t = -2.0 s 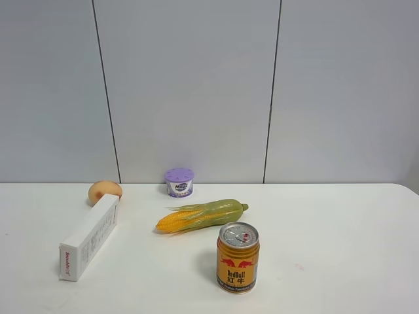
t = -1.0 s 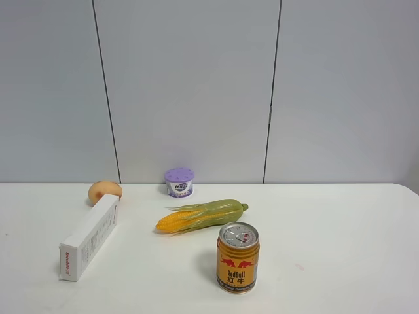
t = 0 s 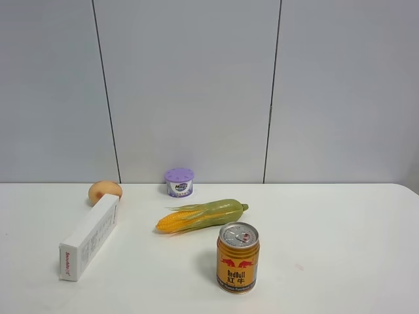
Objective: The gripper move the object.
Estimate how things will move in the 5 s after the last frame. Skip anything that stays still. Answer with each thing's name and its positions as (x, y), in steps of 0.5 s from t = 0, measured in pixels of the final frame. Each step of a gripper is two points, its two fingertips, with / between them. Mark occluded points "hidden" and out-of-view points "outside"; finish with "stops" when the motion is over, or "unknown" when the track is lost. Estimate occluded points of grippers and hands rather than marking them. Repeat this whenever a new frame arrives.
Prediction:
black robot gripper: outside outside (79, 108)/(134, 98) (129, 142)/(179, 143) (142, 158)/(187, 158) (154, 173)/(194, 171) (165, 185)/(202, 182) (157, 189)/(194, 186) (152, 183)/(189, 181) (155, 180)/(192, 178) (159, 184)/(194, 182)

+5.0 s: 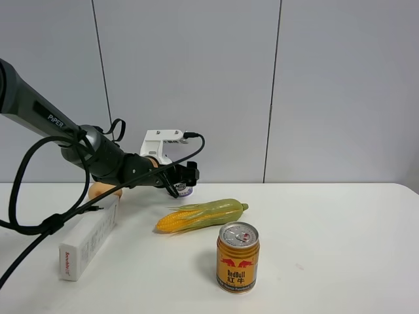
small tub with purple lid: (179, 183) (179, 183) (179, 183) (180, 182) (184, 164) (223, 134) (272, 152) (299, 175) (297, 202) (301, 195) (289, 207)
black robot gripper: (159, 184)/(194, 182) (161, 185)/(195, 184) (164, 184)/(197, 183) (167, 183)/(194, 182) (170, 164)/(198, 162) (207, 133)/(239, 131) (254, 151)/(291, 151) (280, 173)/(318, 176) (279, 199)/(316, 205) (283, 191)/(321, 198) (271, 203)/(309, 210)

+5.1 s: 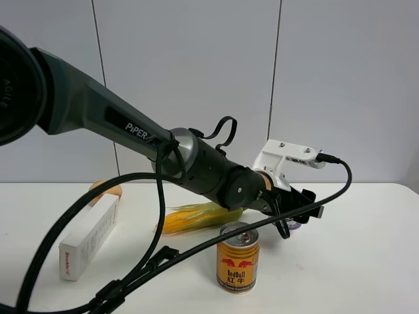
small tub with purple lid: (286, 209) (279, 220) stops
black robot gripper: (268, 206)/(306, 213) (261, 217)/(299, 222) (255, 216)/(301, 222) (247, 180)/(312, 185) (216, 146)/(278, 155) (169, 132)/(217, 148) (81, 116)/(135, 121) outside outside outside outside

